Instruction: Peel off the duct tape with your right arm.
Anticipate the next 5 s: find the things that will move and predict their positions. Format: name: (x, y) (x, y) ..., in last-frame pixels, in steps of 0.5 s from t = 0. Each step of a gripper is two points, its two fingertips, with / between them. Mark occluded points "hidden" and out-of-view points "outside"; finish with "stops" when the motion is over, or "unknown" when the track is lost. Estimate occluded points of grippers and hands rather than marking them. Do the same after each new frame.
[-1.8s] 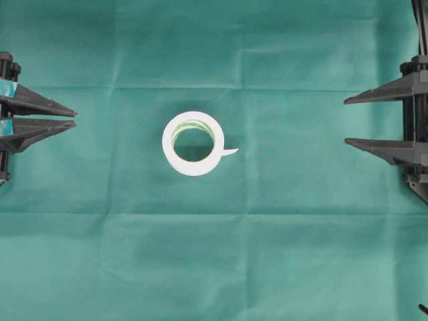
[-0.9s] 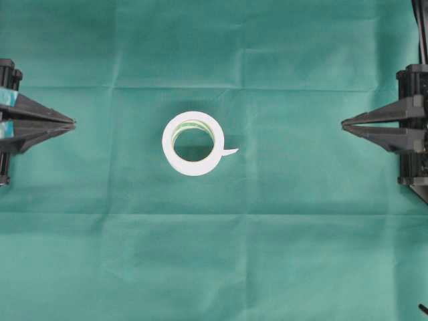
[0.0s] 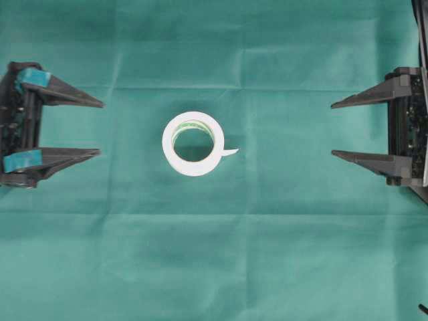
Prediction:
robot's left gripper: (105, 102)/(99, 162) (157, 102)/(154, 161) (180, 101)/(178, 159) (183, 111)/(181, 166) (183, 120)/(180, 173) (188, 127)/(186, 177) (196, 137)/(195, 183) (201, 144)/(199, 189) (198, 150)/(196, 192) (198, 152)/(196, 190) (195, 165)/(195, 174)
robot's right gripper: (336, 158)/(332, 107) (335, 158)/(331, 106) (335, 157)/(331, 106) (332, 158)/(328, 107) (328, 159)/(325, 109) stops

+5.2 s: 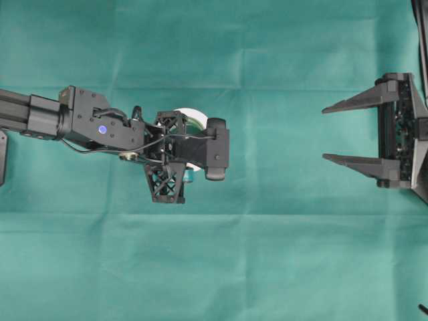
white duct tape roll: (187, 140) (187, 135) (193, 127) stops
robot's left gripper: (194, 166)/(193, 175) (201, 162)/(200, 171) (202, 154)/(201, 164) (208, 150)/(206, 161) (208, 150)/(206, 161) (207, 150)/(206, 161) (207, 153)/(206, 163) (207, 154)/(206, 164) stops
robot's right gripper: (327, 161)/(323, 112) (322, 162)/(319, 114) (316, 163)/(313, 115) (298, 164)/(295, 116) (245, 157)/(244, 112) (232, 155)/(232, 110) (232, 141)/(233, 111) (235, 140)/(236, 114) (237, 135)/(238, 117) (238, 130)/(238, 121) (236, 127)/(237, 123)

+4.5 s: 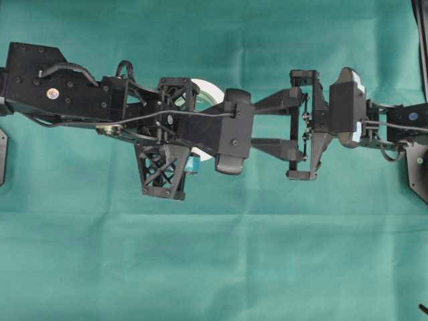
white duct tape roll: (195, 122) (194, 124) (193, 126) (193, 128) (192, 128) (189, 130) (189, 141) (194, 163) (199, 185) (213, 205) (234, 215)
robot's left gripper: (207, 153)/(206, 164) (207, 157)/(205, 167) (207, 157)/(205, 168) (204, 157)/(202, 167) (204, 157)/(202, 168) (202, 157)/(200, 168) (197, 177)/(193, 188) (190, 210)/(183, 219) (192, 222)/(185, 230) (201, 239)/(193, 246) (214, 245)/(205, 251)
robot's right gripper: (238, 130)/(238, 121) (236, 127)/(237, 123) (236, 128)/(236, 124) (236, 136)/(236, 132) (231, 137)/(231, 137) (231, 137)/(231, 137) (231, 134)/(231, 134) (232, 110)/(232, 110) (232, 95)/(232, 95) (218, 75)/(218, 75) (209, 65)/(209, 65)

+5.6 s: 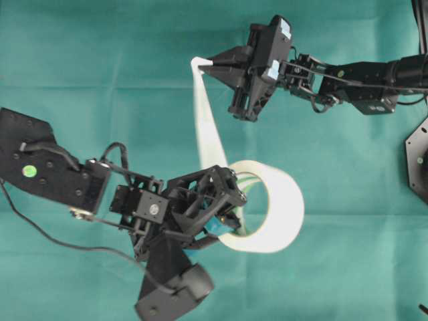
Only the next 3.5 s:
white duct tape roll: (257, 207) (273, 199) (277, 189) (277, 176) (270, 167) (252, 184) (226, 199) (192, 197)
robot's left gripper: (235, 244)/(226, 249) (250, 241)/(242, 245) (254, 228)/(247, 233) (255, 207)/(248, 210) (250, 197)/(243, 201) (232, 215)/(225, 222) (208, 227)/(201, 235) (176, 222)/(170, 230)

